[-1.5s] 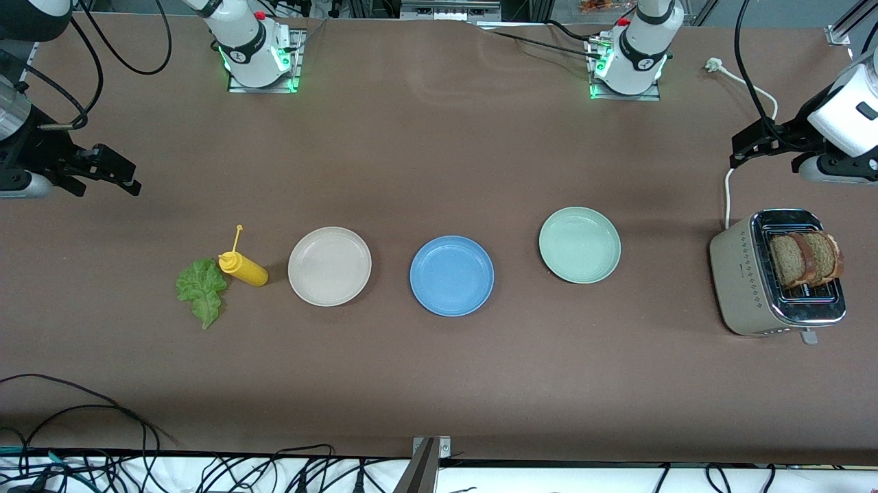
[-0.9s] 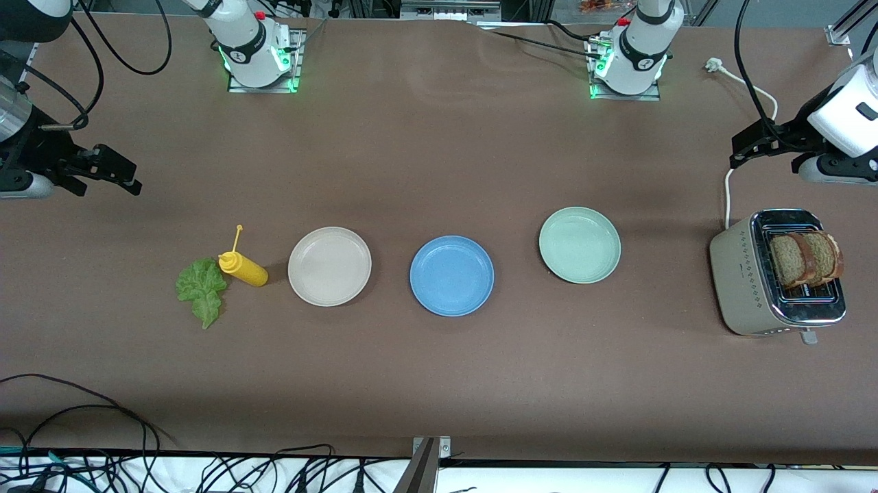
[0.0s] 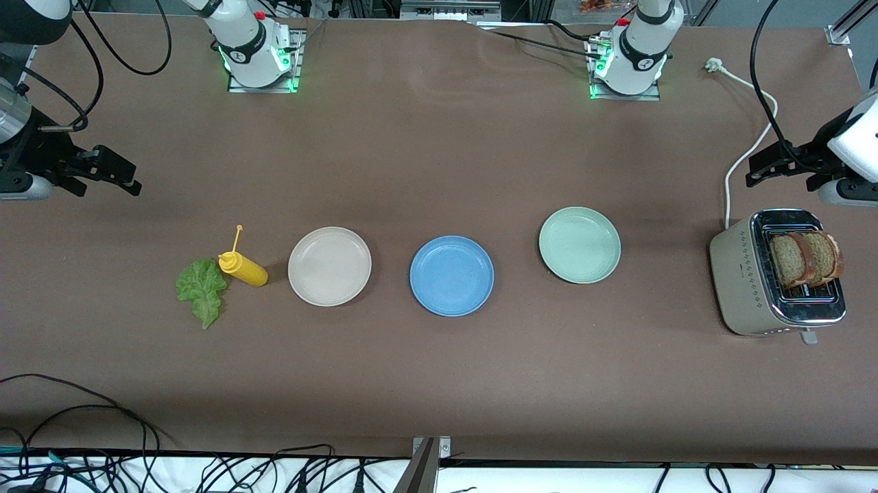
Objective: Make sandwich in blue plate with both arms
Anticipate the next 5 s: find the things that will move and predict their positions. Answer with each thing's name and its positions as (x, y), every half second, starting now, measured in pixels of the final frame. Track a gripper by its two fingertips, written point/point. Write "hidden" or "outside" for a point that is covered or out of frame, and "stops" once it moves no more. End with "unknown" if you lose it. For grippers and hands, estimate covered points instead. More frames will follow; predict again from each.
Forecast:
robot's left gripper: (749, 181)/(805, 185) (768, 197)/(823, 198) (789, 221)/(841, 221) (788, 236)/(838, 234) (789, 246)/(838, 243) (779, 261)/(826, 259) (776, 263)/(818, 262) (787, 263)/(802, 262) (791, 263)/(797, 263) (798, 266)/(802, 266) (801, 266)/(806, 266)

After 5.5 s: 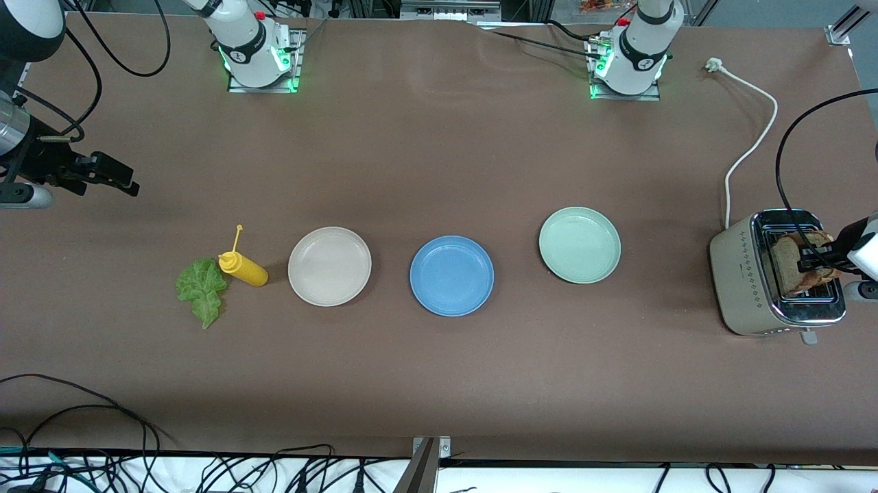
bread slice: (798, 264) (797, 270) (782, 275) (738, 274) (684, 270) (630, 255) (583, 242) (539, 235) (497, 235) (464, 249) (450, 260)
robot's left gripper: (801, 267)/(806, 267) (796, 269)/(800, 269) (782, 271)/(787, 271) (748, 273)/(753, 274) (697, 264)/(701, 265) (638, 244)/(642, 245) (595, 229)/(599, 230) (546, 221)/(550, 222) (506, 221)/(510, 221) (470, 238)/(474, 239) (445, 257)/(448, 258)

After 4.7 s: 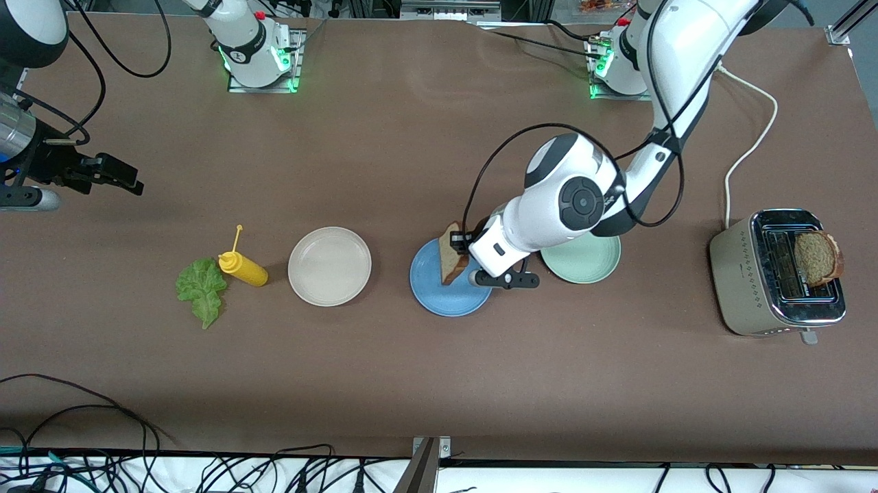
bread slice: (454, 255) (448, 263) (441, 271) (449, 277) (458, 283) stops
robot's left gripper: (461, 247)/(464, 247) (441, 260)/(445, 260) (444, 263)/(447, 263) (439, 265)/(459, 265) (438, 264)/(473, 266) (454, 263)/(493, 267) (496, 257)/(538, 258) (536, 256)/(581, 254) (584, 254)/(633, 254) (633, 238)/(686, 238) (676, 219)/(731, 222)
robot's right gripper: (90, 189)/(138, 190) (91, 190)/(139, 191) (91, 190)/(139, 191) (91, 190)/(139, 191) (91, 190)/(139, 191) (92, 191)/(140, 191) (96, 198)/(143, 198) (79, 222)/(127, 218) (94, 251)/(140, 247) (123, 272)/(164, 269) (146, 291)/(183, 287)

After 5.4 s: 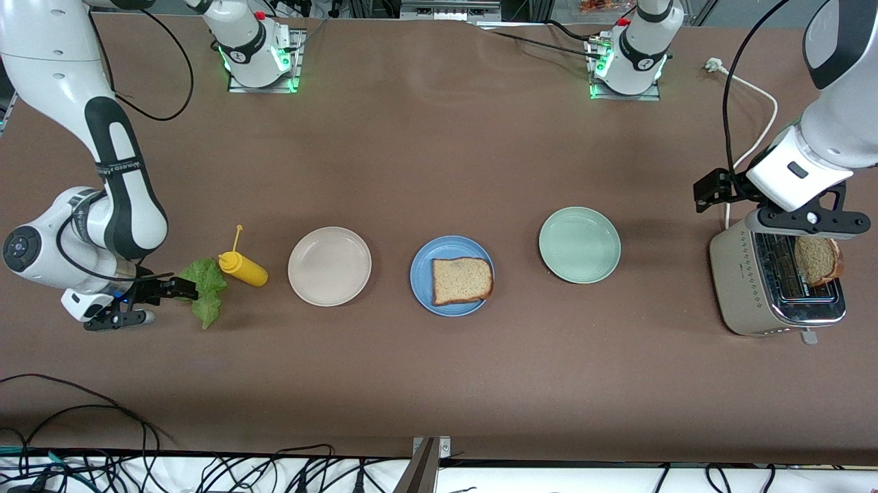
green lettuce leaf: (202, 289) (202, 289) (202, 289) (197, 290) (192, 291) (185, 289) (171, 278) (157, 266) (156, 254) (186, 246) (236, 234)
robot's left gripper: (700, 206)/(756, 211) (716, 194)/(771, 199) (725, 182)/(780, 186) stops
robot's right gripper: (157, 301)/(193, 296) (171, 302)/(205, 297) (179, 301)/(210, 294) (193, 302)/(205, 299) (197, 300)/(200, 299) (183, 298)/(186, 297) (175, 286)/(177, 285) (161, 274)/(163, 274) (156, 260)/(158, 260) (189, 255)/(192, 255) (237, 246)/(240, 246)

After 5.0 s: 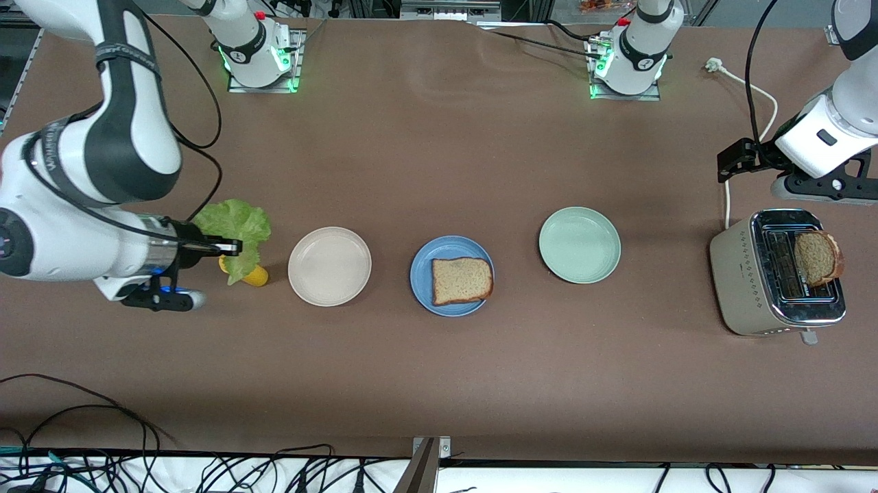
green lettuce leaf: (233, 234) (291, 222) (347, 214) (412, 207) (456, 217) (467, 239) (464, 249) (462, 260) stops
robot's left gripper: (721, 177)/(776, 181) (722, 177)/(776, 181) (723, 177)/(778, 181) (724, 177)/(778, 182) (727, 178)/(782, 182) (735, 180)/(789, 183) (747, 182)/(801, 186) (753, 188)/(807, 191) (758, 192)/(811, 194) (759, 192)/(812, 194) (767, 199)/(820, 200)
robot's right gripper: (235, 246)/(238, 246) (287, 237)/(289, 237) (345, 228)/(348, 229) (409, 219)/(411, 220) (459, 221)/(461, 222) (464, 251)/(466, 252) (458, 265)/(459, 266) (452, 272)/(457, 275) (436, 267)/(464, 282) (398, 267)/(435, 279) (342, 274)/(384, 279)

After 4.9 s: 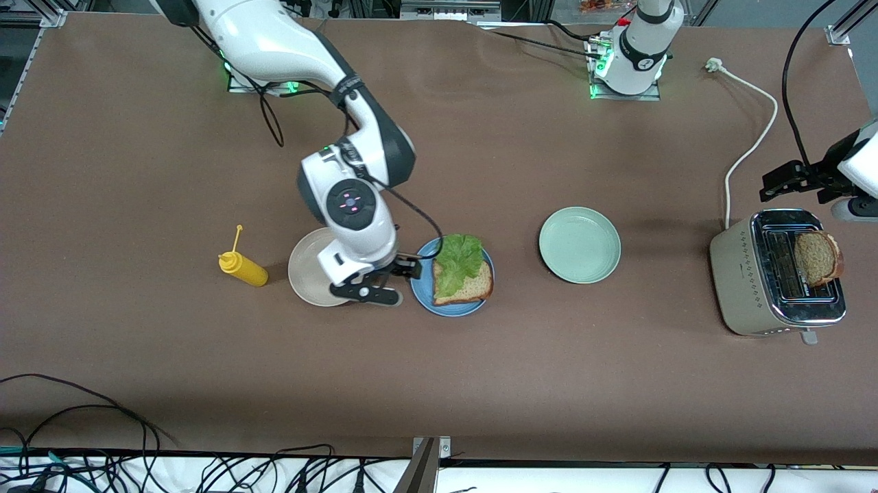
robot's left gripper: (764, 196)/(817, 198) (772, 204)/(825, 204) (776, 213)/(828, 213) (788, 222)/(840, 223) (796, 236)/(847, 239) (802, 245)/(853, 249) (806, 247)/(856, 250) (809, 248)/(859, 251) (809, 250)/(859, 253) (806, 253)/(853, 258) (807, 256)/(853, 260)
robot's right gripper: (363, 271)/(403, 278) (271, 278)/(316, 276) (209, 281)/(253, 265) (170, 281)/(201, 250) (151, 280)/(167, 243) (178, 290)/(182, 252) (199, 299)/(199, 260) (214, 301)/(215, 265) (231, 303)/(232, 267) (253, 304)/(252, 268) (258, 301)/(257, 266)

